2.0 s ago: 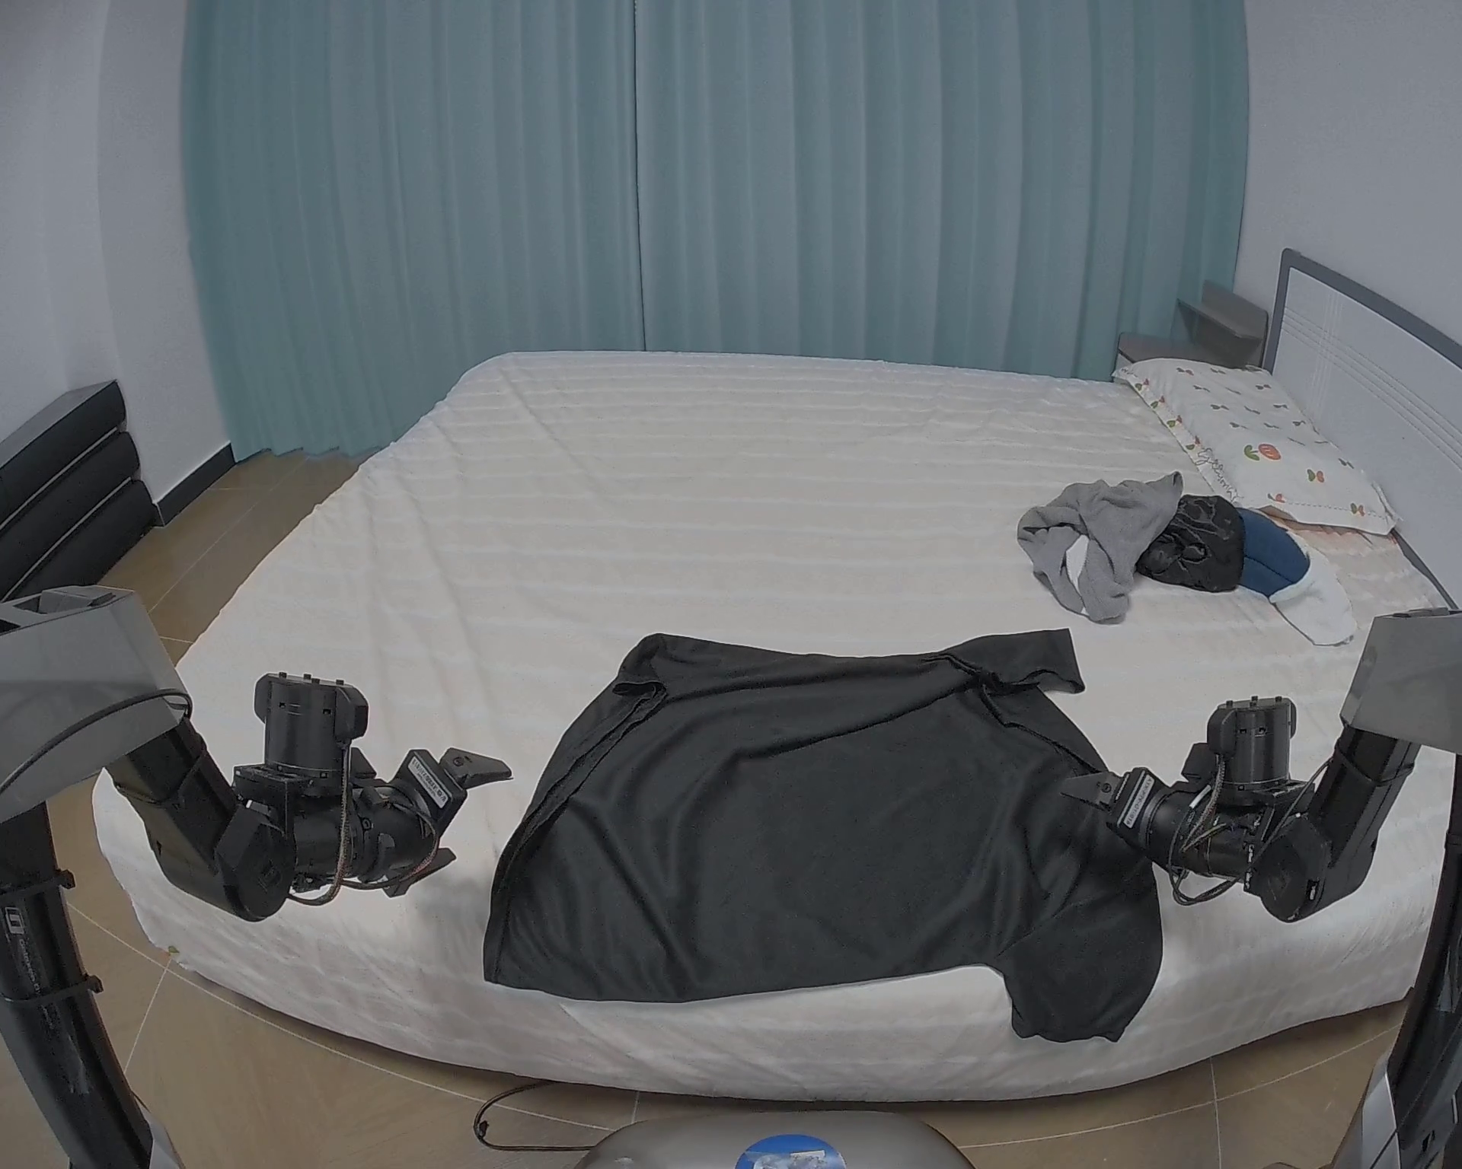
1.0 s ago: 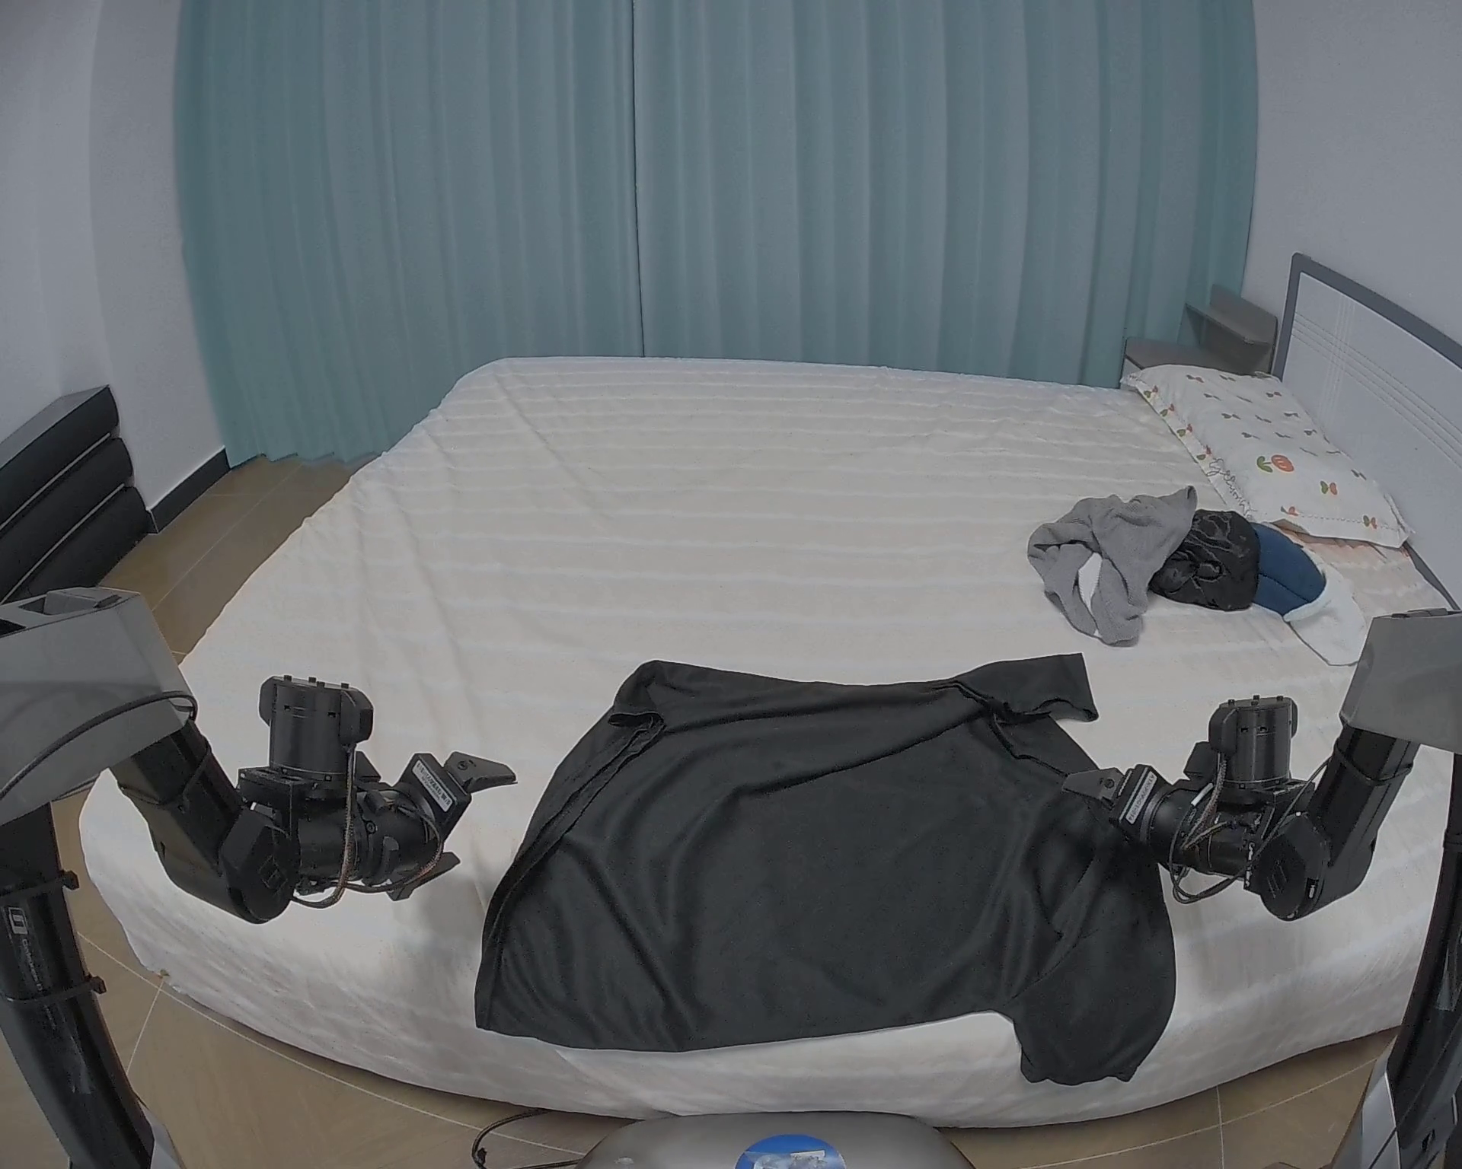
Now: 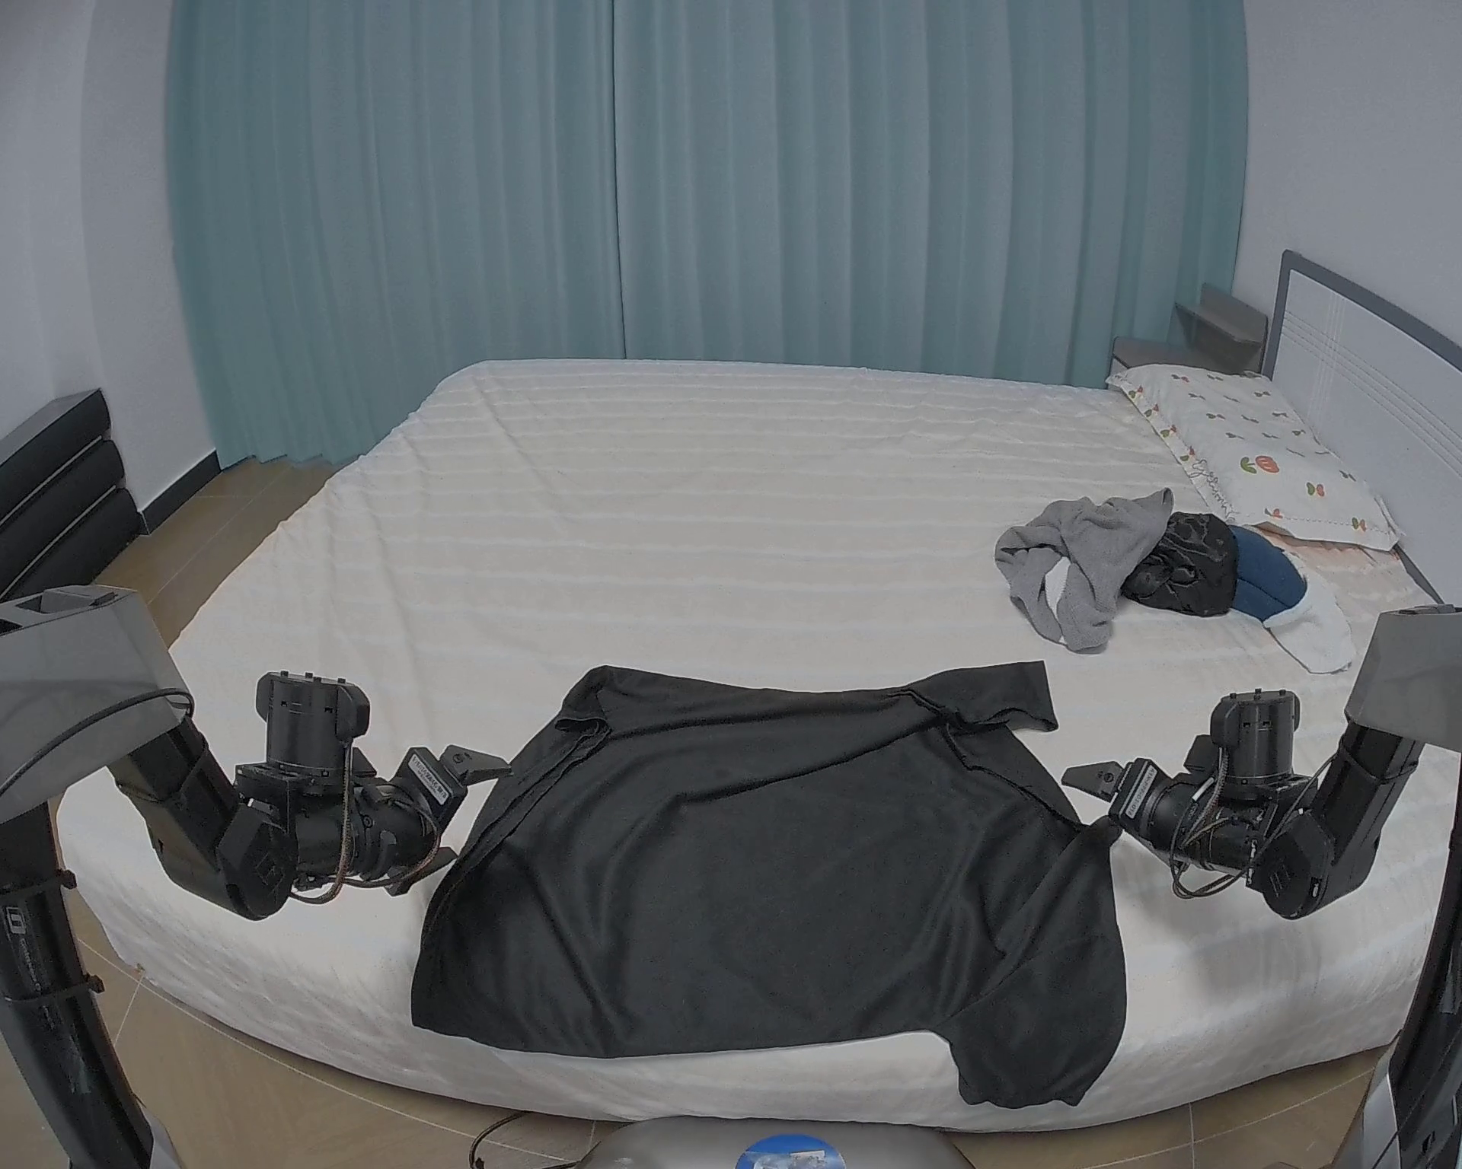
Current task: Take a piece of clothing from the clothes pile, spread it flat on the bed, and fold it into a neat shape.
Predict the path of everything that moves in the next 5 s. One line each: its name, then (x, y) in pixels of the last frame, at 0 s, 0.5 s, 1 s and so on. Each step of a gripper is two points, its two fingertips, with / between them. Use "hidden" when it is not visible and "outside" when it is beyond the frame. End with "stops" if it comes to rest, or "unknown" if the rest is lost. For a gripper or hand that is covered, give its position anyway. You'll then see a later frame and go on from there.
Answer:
black T-shirt: (790, 874) (788, 913) (788, 913) (788, 913) (788, 913) (786, 912) (782, 908) (778, 905) (777, 904) (774, 884) (778, 861)
robot's left gripper: (454, 852)/(507, 771) (459, 836)/(511, 755) (475, 740)/(527, 664) (509, 720)/(570, 663) (534, 746)/(596, 695) (557, 730)/(561, 727) (515, 687)/(519, 683) (491, 668)/(495, 664) (487, 670)/(490, 666) (488, 647)/(491, 643) (489, 630)/(492, 626)
robot's right gripper: (1071, 767)/(1130, 816) (1070, 769)/(1129, 819) (1064, 778)/(1123, 828) (1054, 790)/(1114, 840) (1044, 795)/(1104, 845) (1042, 792)/(1102, 842) (1021, 739)/(1082, 793) (990, 689)/(1055, 742) (986, 687)/(1035, 727) (1007, 610)/(1011, 614) (1017, 578)/(1022, 582)

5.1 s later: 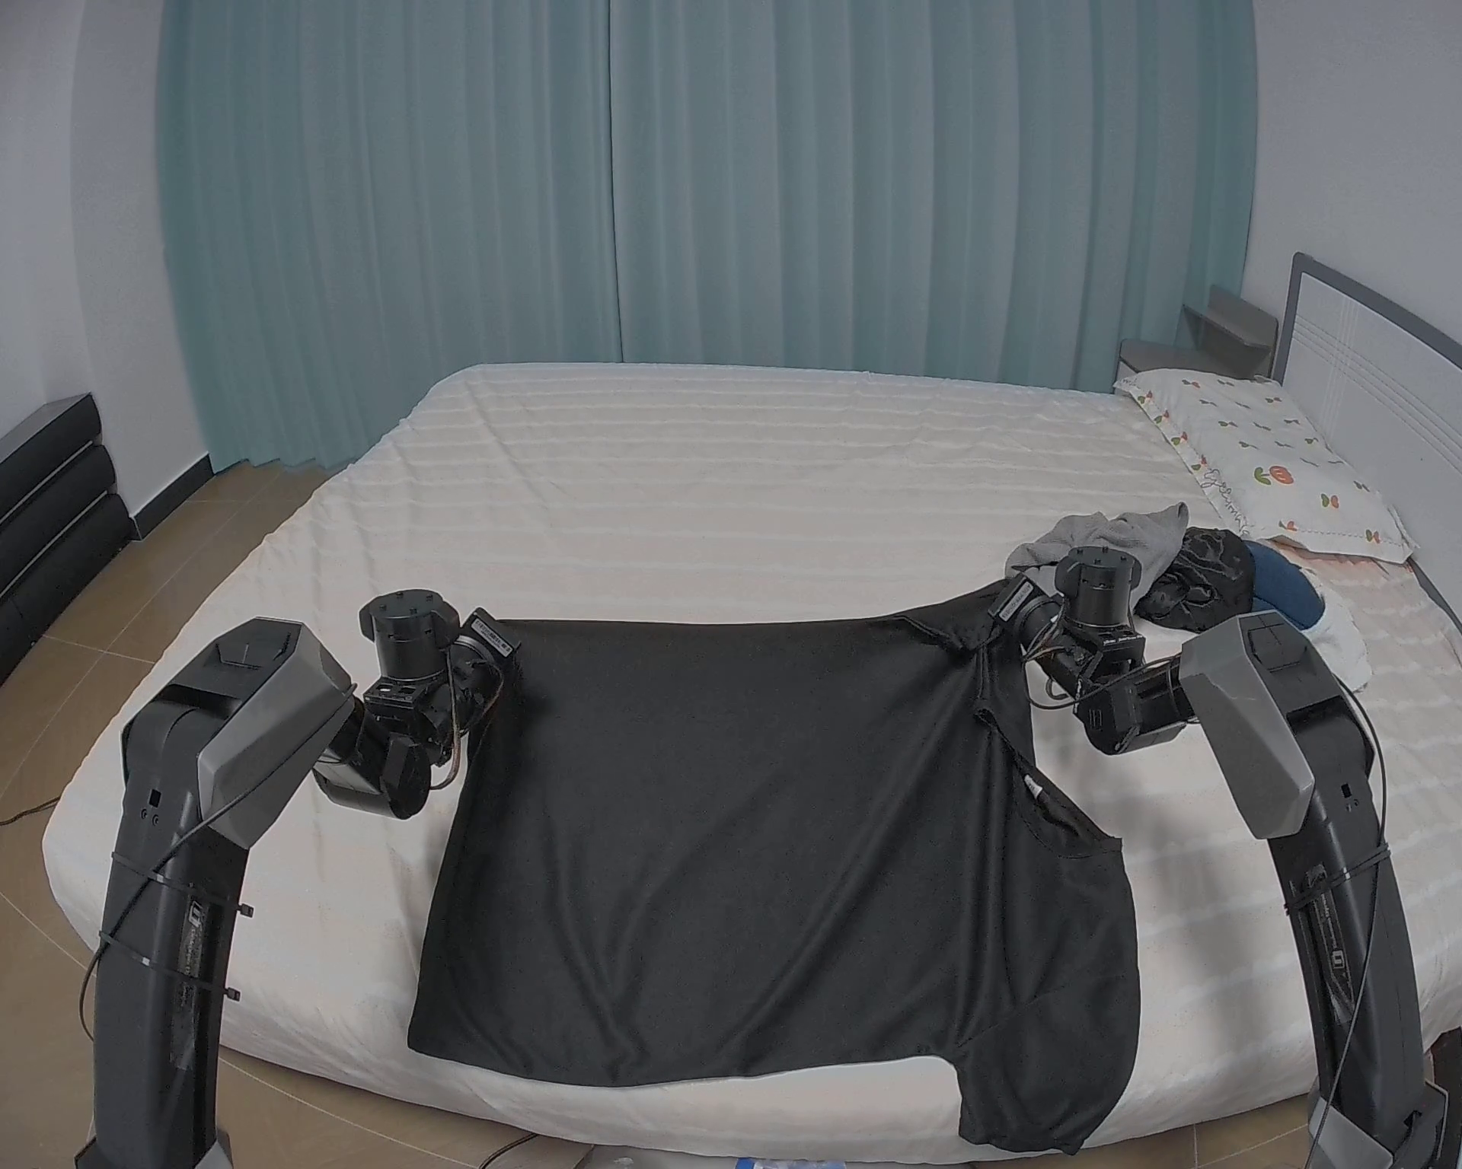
robot's left gripper: (492, 634)/(495, 631) (469, 684)/(520, 626) (443, 705)/(490, 641) (435, 701)/(481, 636) (435, 703)/(481, 639) (436, 704)/(482, 639) (437, 703)/(483, 639) (437, 703)/(484, 639) (437, 705)/(484, 641) (435, 704)/(482, 639) (421, 714)/(469, 644)
robot's right gripper: (1015, 589)/(1019, 593) (997, 611)/(1056, 655) (978, 659)/(1053, 678) (988, 689)/(1018, 693) (1046, 672)/(1050, 672) (1027, 672)/(1073, 687) (971, 687)/(1046, 701) (1035, 686)/(1039, 687) (1079, 686)/(1083, 687) (1049, 688)/(1116, 716) (1065, 742)/(1127, 788)

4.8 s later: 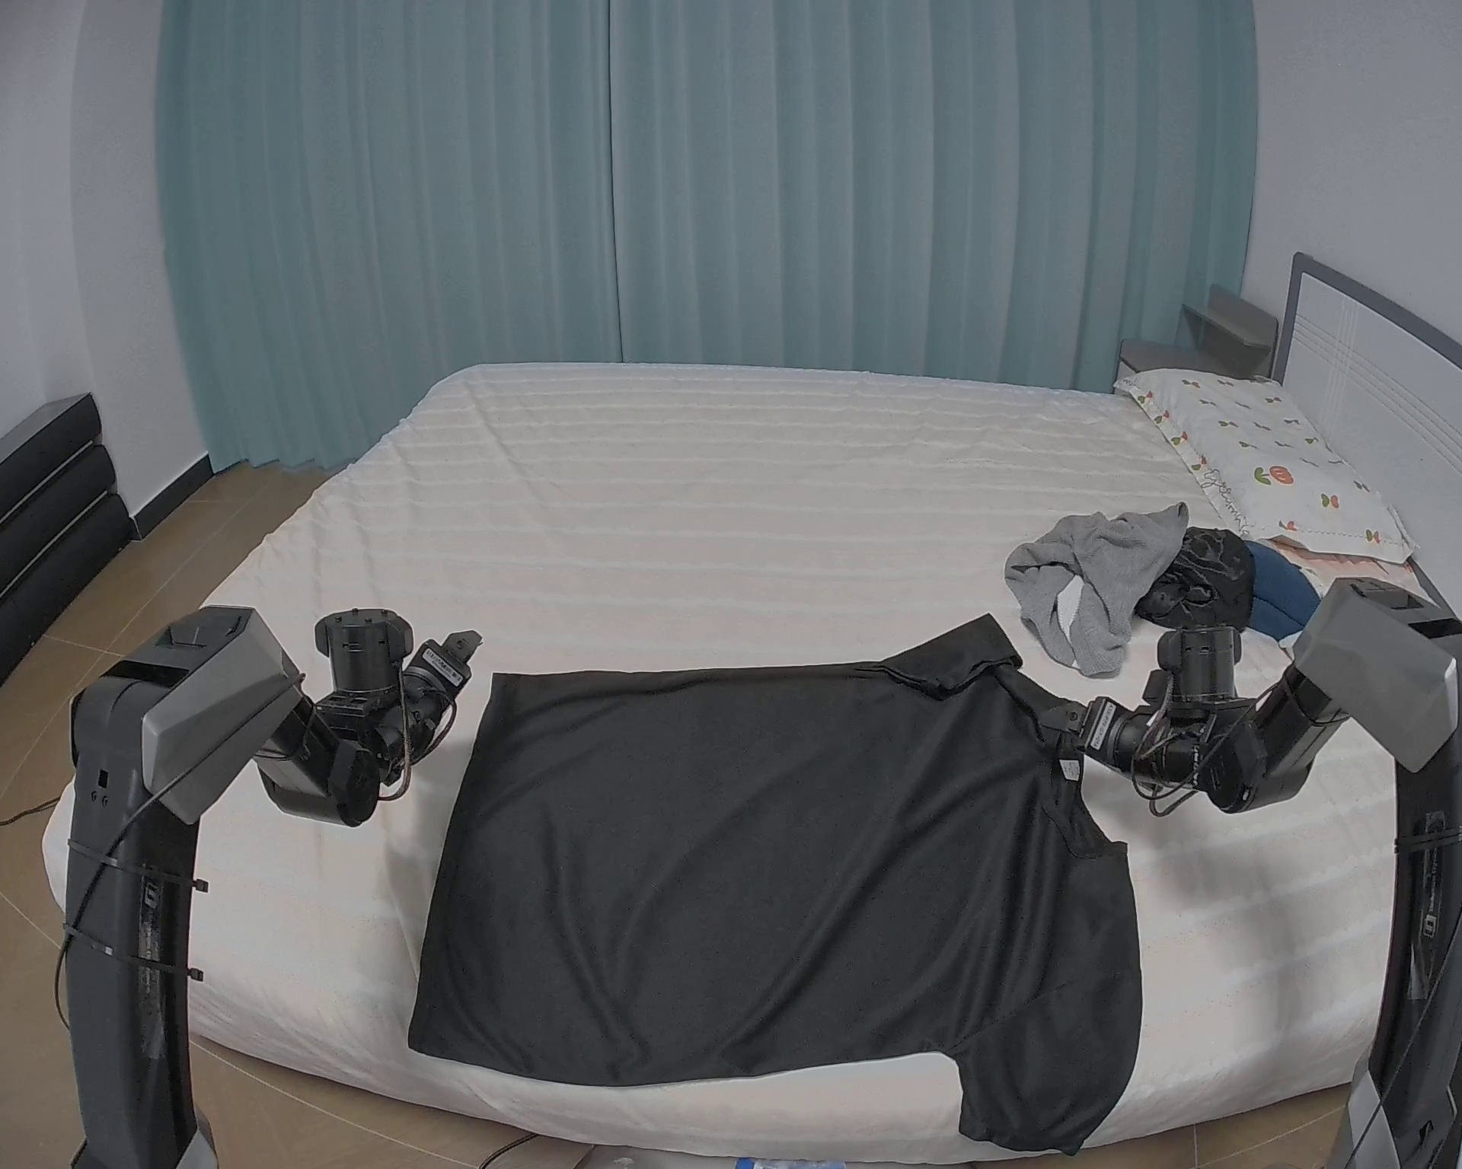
black T-shirt: (786, 874) (793, 838) (800, 801) stops
robot's left gripper: (426, 708)/(474, 641) (412, 773)/(463, 701) (424, 913)/(486, 846) (431, 948)/(505, 897) (452, 942)/(489, 922) (447, 938)/(451, 936) (438, 937)/(443, 935) (411, 947)/(416, 946) (403, 955)/(420, 949) (371, 942)/(453, 907) (366, 923)/(442, 879)
robot's right gripper: (1051, 712)/(1116, 750) (1087, 736)/(1139, 791) (1091, 774)/(1138, 832) (1089, 798)/(1136, 855) (1082, 825)/(1135, 875) (1055, 861)/(1115, 902) (1086, 902)/(1090, 905) (1101, 923)/(1105, 925) (1090, 932)/(1116, 939) (1089, 854)/(1150, 885) (1097, 835)/(1154, 874)

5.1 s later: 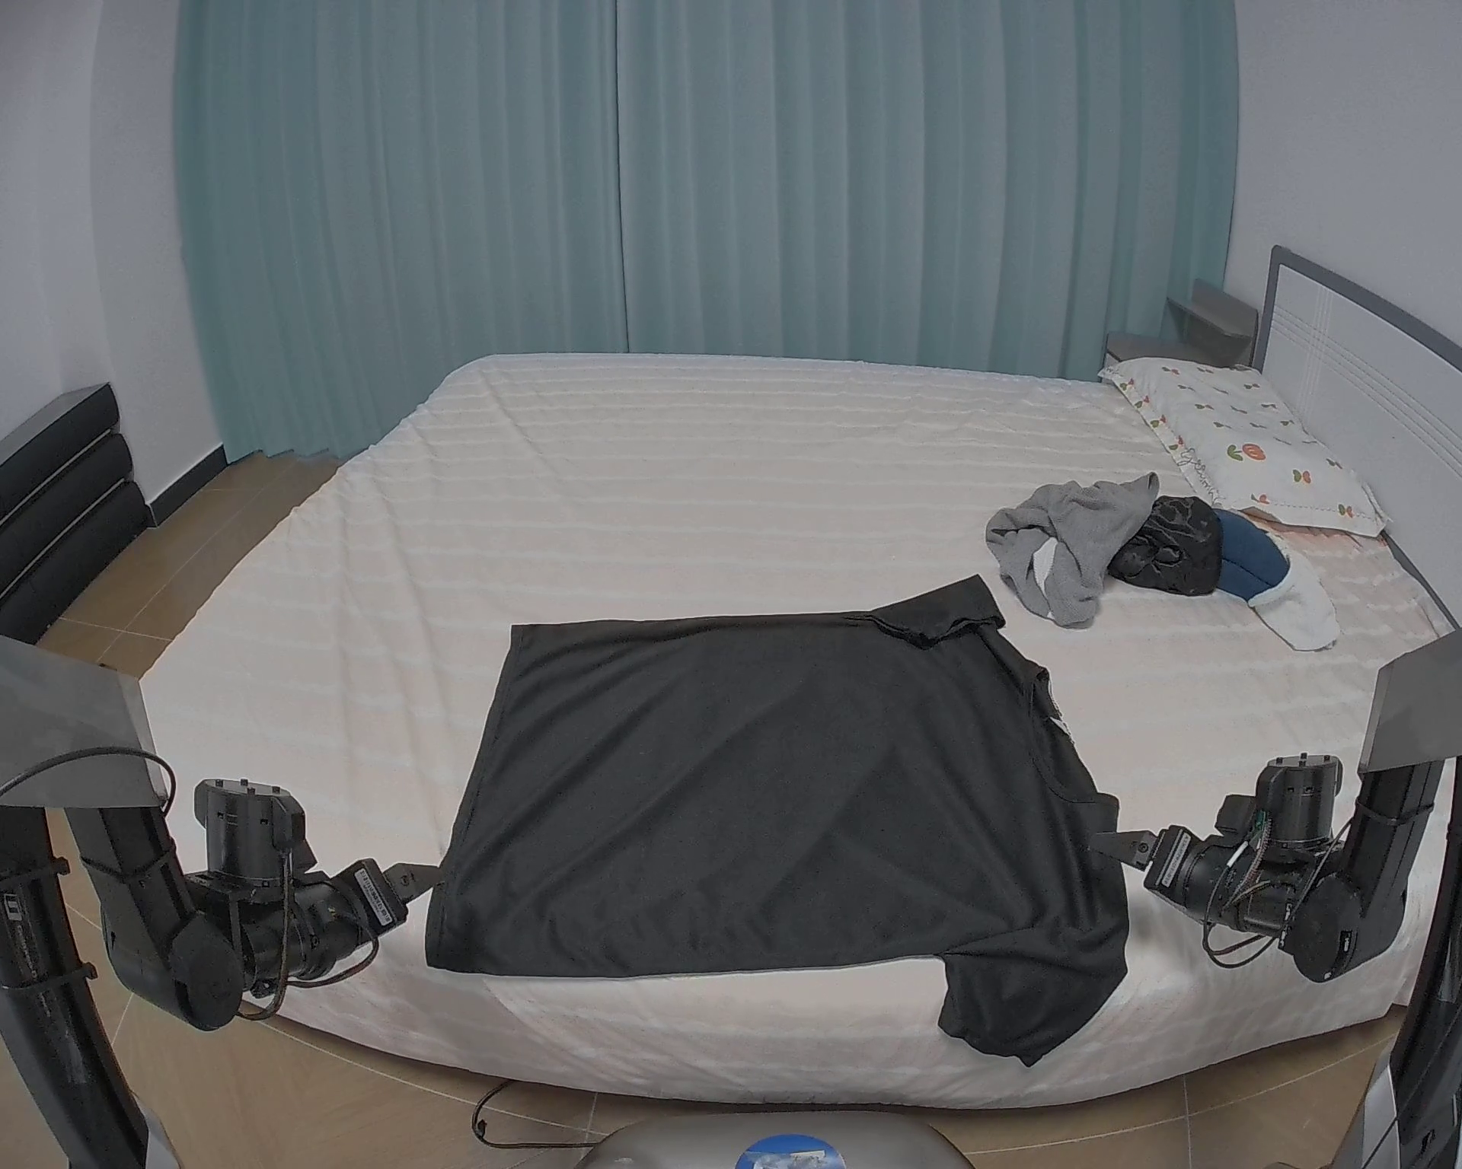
black T-shirt: (800, 806) (819, 820) (834, 837) (836, 861) (836, 861) (837, 876) stops
robot's left gripper: (363, 922)/(438, 877) (361, 913)/(435, 866) (361, 907)/(434, 858) stops
robot's right gripper: (1098, 833)/(1154, 871) (1099, 825)/(1154, 864) (1108, 779)/(1162, 819) (1020, 705)/(1086, 743) (929, 691)/(1001, 726) (927, 666)/(999, 703) (930, 620)/(997, 658) (940, 581)/(1001, 625) (967, 629)/(1023, 688) (960, 638)/(1013, 696) (966, 531)/(1009, 587)

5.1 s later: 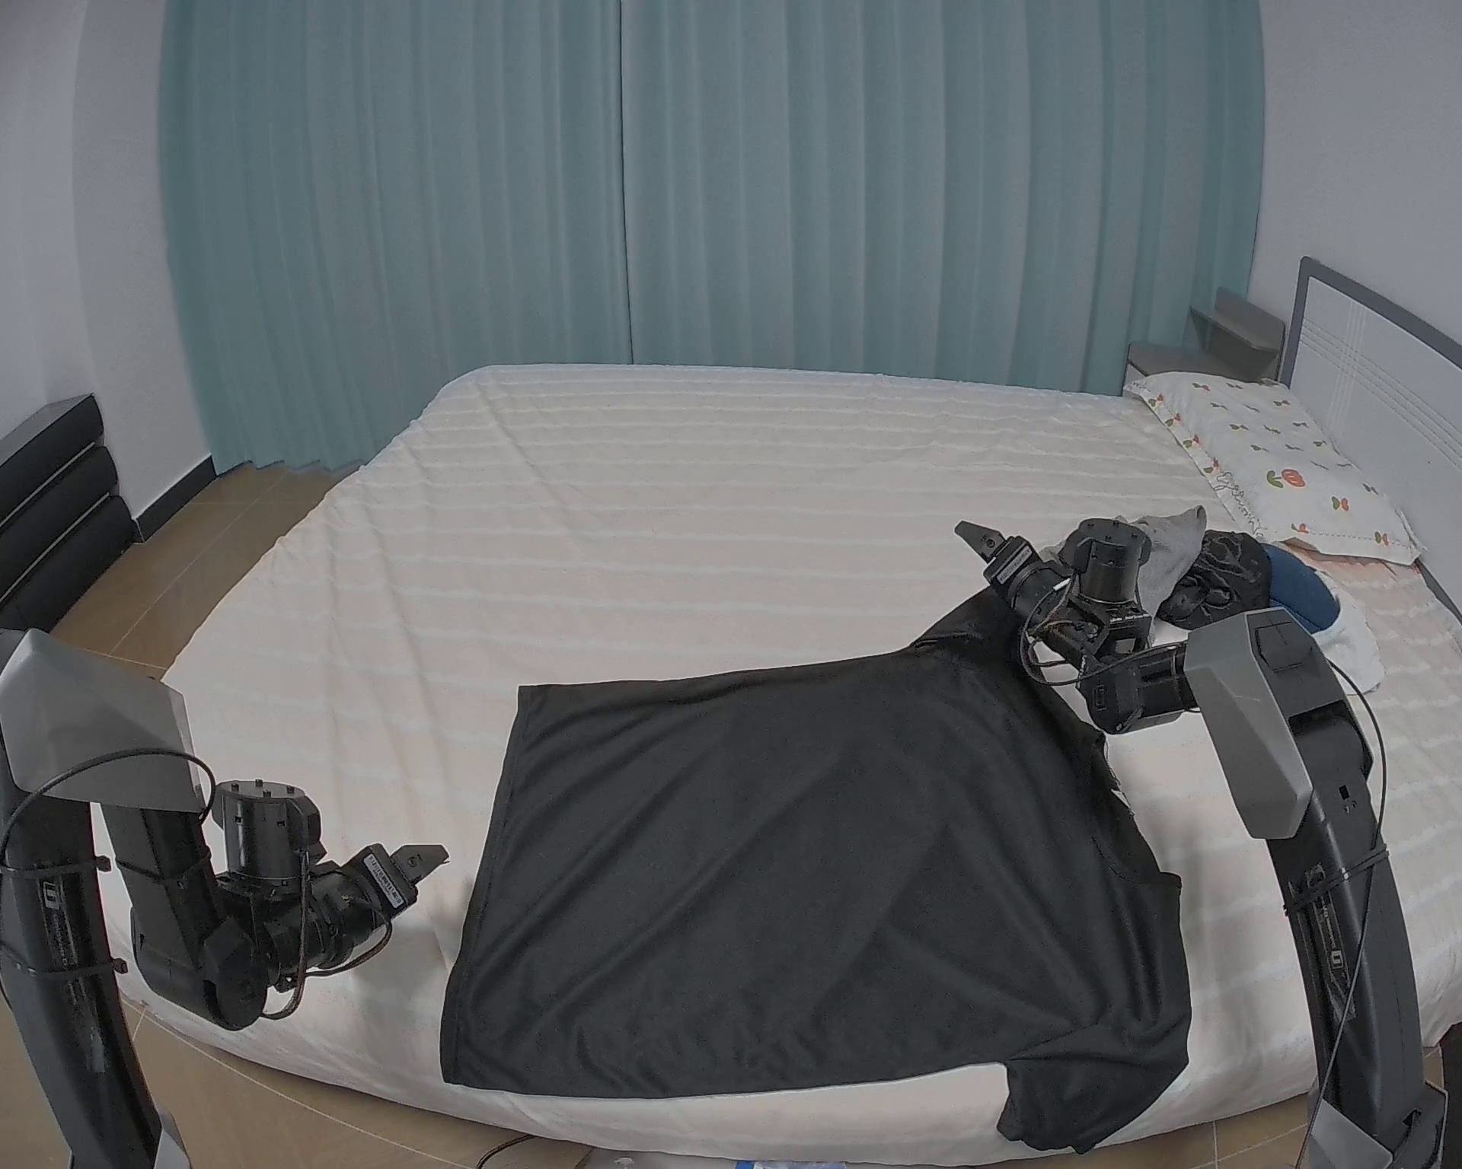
robot's left gripper: (372, 906)/(441, 854) (373, 905)/(441, 854) (373, 906)/(441, 855) (374, 906)/(442, 854) (372, 904)/(440, 852) (371, 901)/(439, 848) (383, 834)/(449, 778) (443, 716)/(509, 660) (499, 699)/(560, 643) (513, 713)/(558, 673) (521, 663)/(524, 660)
robot's right gripper: (972, 521)/(1014, 577) (965, 611)/(1020, 654) (990, 502)/(1038, 554) (981, 617)/(1037, 665) (1003, 584)/(1053, 646) (1024, 633)/(1073, 693) (1069, 626)/(1117, 688) (1069, 625)/(1118, 684) (1073, 627)/(1122, 685) (1075, 627)/(1124, 685) (1062, 656)/(1114, 709)

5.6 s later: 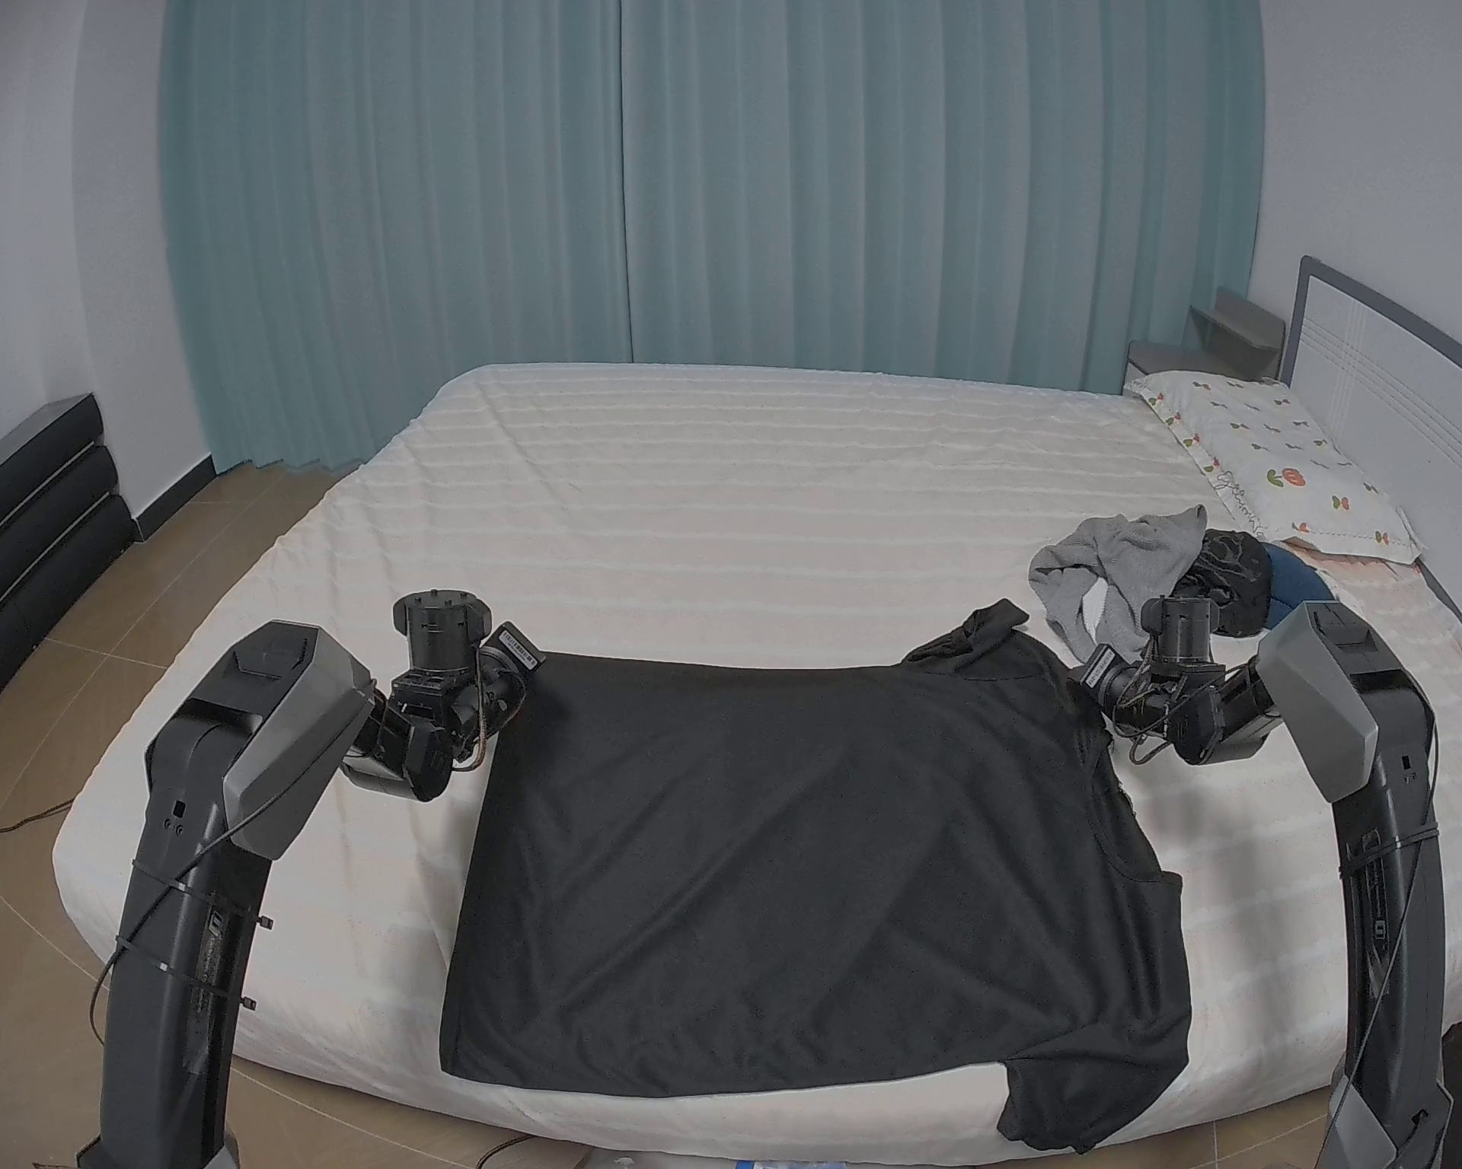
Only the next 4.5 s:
black T-shirt: (836, 877) (834, 867) (834, 856) (834, 852) (838, 863) (838, 863) (838, 863) (836, 845) (834, 788) (812, 774)
robot's left gripper: (515, 657)/(519, 653) (502, 638)/(505, 634) (500, 624)/(503, 621) (502, 628)/(505, 625) (499, 666)/(535, 628) (465, 700)/(518, 638) (423, 784)/(483, 714) (411, 900)/(468, 824) (404, 919)/(460, 842) (408, 923)/(465, 848)
robot's right gripper: (1080, 667)/(1098, 686) (1102, 653)/(1105, 656) (1109, 631)/(1111, 634) (1109, 628)/(1111, 631) (1093, 646)/(1106, 660) (1090, 629)/(1139, 682) (1128, 709)/(1179, 768) (1153, 788)/(1194, 848) (1159, 798)/(1199, 858) (1149, 813)/(1192, 870)

